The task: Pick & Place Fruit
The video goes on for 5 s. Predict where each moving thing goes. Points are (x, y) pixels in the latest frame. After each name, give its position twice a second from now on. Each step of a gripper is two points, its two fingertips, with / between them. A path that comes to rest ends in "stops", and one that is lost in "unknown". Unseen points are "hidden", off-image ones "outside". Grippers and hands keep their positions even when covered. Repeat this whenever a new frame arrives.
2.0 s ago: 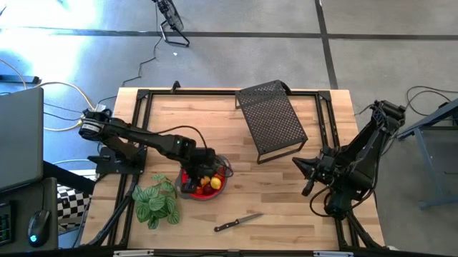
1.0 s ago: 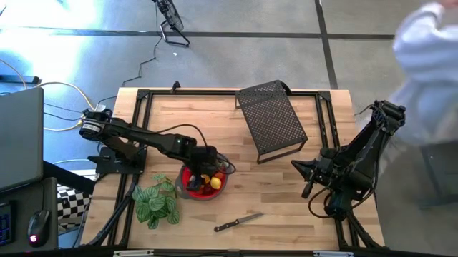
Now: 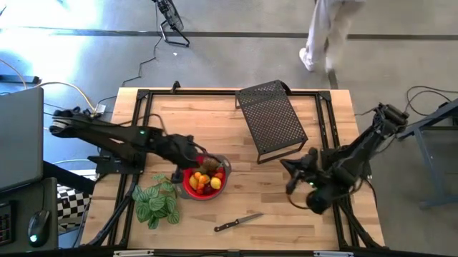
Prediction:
robot's left gripper: (200, 168)/(200, 169) (184, 151)/(184, 152) (181, 147)/(181, 148) (182, 148)/(182, 148) (180, 151)/(180, 152) (174, 159)/(174, 160) (176, 169)/(176, 169) (179, 160)/(179, 160) (175, 160)/(175, 160) stops
robot's right gripper: (281, 158)/(281, 158) (267, 160)/(267, 160) (255, 152)/(255, 152) (247, 141)/(247, 141) (243, 159)/(243, 159) (242, 171)/(243, 171) (239, 168)/(239, 168) (235, 175)/(235, 175) (228, 179)/(231, 178) (223, 178)/(228, 177) (225, 182)/(229, 182)

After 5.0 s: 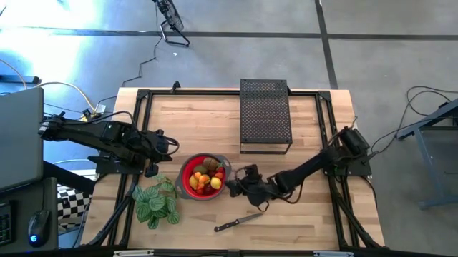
robot's right gripper: (225, 182)/(229, 182) (213, 183)/(213, 183) (219, 178)/(219, 178) (222, 185)/(222, 184) (228, 187)/(228, 187) (227, 180)/(227, 180) (234, 186)/(236, 186) (224, 181)/(233, 179) (220, 176)/(228, 175) (223, 174)/(224, 174) (223, 177)/(224, 177)

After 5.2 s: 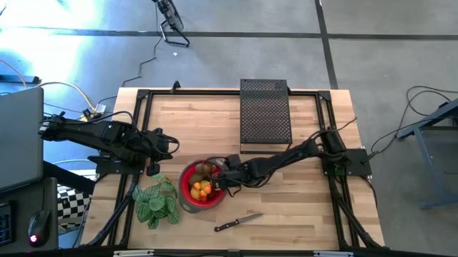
red and gray colander of fruit: (203, 185) (206, 182) (222, 154) (237, 125) (251, 101) (257, 93) (263, 84) stops
robot's right gripper: (224, 178)/(224, 178) (225, 171)/(226, 171) (237, 149)/(238, 149) (250, 114)/(250, 114) (271, 94)/(271, 94) (286, 80)/(286, 80) (285, 79)/(285, 79) (280, 82)/(280, 82) (281, 84)/(281, 84) (281, 80)/(284, 81) (290, 72)/(294, 72)

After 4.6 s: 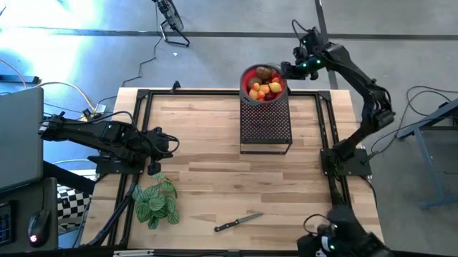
robot's right gripper: (281, 78)/(286, 79) (291, 74)/(295, 73) (283, 90)/(284, 86) (261, 127)/(261, 127) (247, 151)/(247, 151) (235, 177)/(235, 176) (230, 196)/(230, 196) (232, 206)/(232, 201) (230, 227)/(227, 217) (229, 228)/(227, 219) (233, 228)/(231, 219)

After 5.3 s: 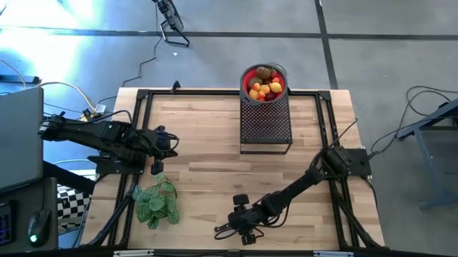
black-handled knife: (238, 222) (238, 221) (239, 221) (240, 210) (248, 168) (254, 131) (258, 128) (262, 125) stops
robot's right gripper: (233, 228)/(232, 219) (234, 222)/(233, 218) (234, 224)/(234, 221) (235, 212)/(235, 209) (243, 171)/(243, 168) (249, 133)/(249, 130) (254, 123)/(254, 120) (255, 125)/(256, 123) (258, 122)/(259, 120) stops

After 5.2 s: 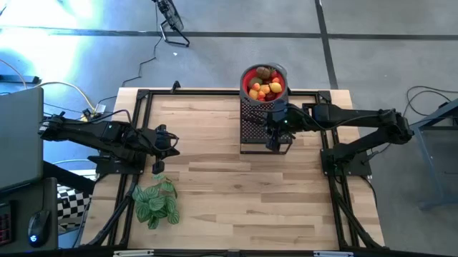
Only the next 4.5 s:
robot's left gripper: (180, 153)/(180, 153) (188, 144)/(188, 144) (186, 149)/(186, 149) (172, 154)/(172, 154) (160, 152)/(160, 152) (170, 161)/(170, 161) (174, 171)/(174, 171) (174, 174)/(174, 174) stops
robot's right gripper: (261, 127)/(261, 127) (259, 135)/(259, 134) (259, 142)/(259, 142) (270, 138)/(270, 138) (272, 137)/(272, 137) (272, 137)/(272, 137) (272, 137)/(272, 137) (276, 135)/(276, 135) (285, 133)/(285, 133) (300, 128)/(300, 128)

